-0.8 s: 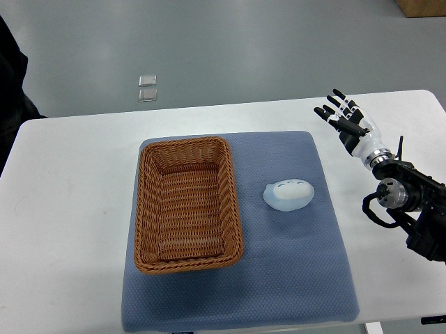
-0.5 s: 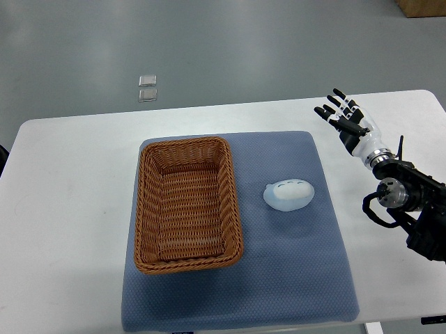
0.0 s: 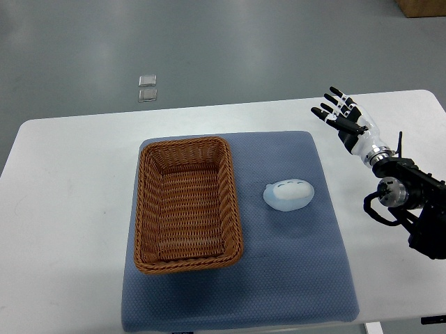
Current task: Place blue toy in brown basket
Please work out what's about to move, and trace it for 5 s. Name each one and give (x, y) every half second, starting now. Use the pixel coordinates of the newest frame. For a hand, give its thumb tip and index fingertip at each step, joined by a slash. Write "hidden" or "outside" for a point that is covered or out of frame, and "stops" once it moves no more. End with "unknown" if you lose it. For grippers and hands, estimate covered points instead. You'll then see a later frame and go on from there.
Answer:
light blue plush toy: (289, 195) (289, 195) (289, 195) (289, 195) (289, 195) (290, 195) (286, 176) (255, 150) (211, 157) (197, 179) (199, 198)
five-fingered robot hand: (327, 120)/(312, 109) (322, 124)/(305, 115) (313, 154)/(291, 133) (304, 184)/(276, 151) (298, 210)/(266, 168) (298, 211)/(272, 179) (287, 184)/(271, 164) (257, 157)/(242, 137) (216, 167)/(195, 147) (213, 165)/(186, 135) (260, 126)/(239, 96)

